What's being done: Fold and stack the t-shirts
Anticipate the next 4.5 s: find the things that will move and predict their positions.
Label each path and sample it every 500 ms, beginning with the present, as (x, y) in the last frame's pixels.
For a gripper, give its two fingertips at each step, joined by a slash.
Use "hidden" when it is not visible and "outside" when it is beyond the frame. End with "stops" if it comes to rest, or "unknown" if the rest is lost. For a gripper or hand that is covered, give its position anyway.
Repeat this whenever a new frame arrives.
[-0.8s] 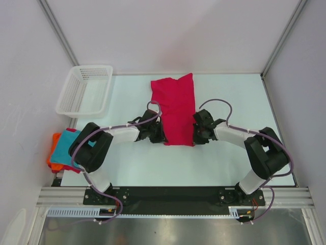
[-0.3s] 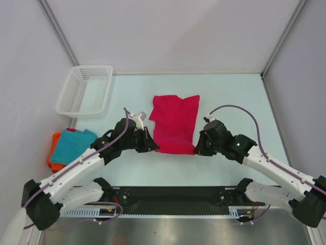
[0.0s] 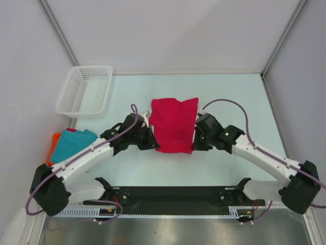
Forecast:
red t-shirt: (174, 125) (173, 122) (173, 119) (172, 114) stops
robot's left gripper: (159, 146)/(159, 146) (161, 115)/(161, 115) (161, 110)/(161, 110) (159, 104)/(159, 104) (149, 107)/(163, 101) (144, 116)/(158, 111) (143, 122)/(157, 117) (140, 132)/(155, 127) (144, 128)/(158, 125) (124, 124)/(140, 124)
robot's right gripper: (193, 147)/(193, 147) (189, 123)/(189, 123) (190, 108)/(190, 108) (187, 105)/(187, 105) (191, 102)/(193, 102) (179, 107)/(182, 107) (172, 106)/(174, 106) (182, 96)/(184, 97) (186, 91)/(189, 92) (183, 114)/(185, 114)

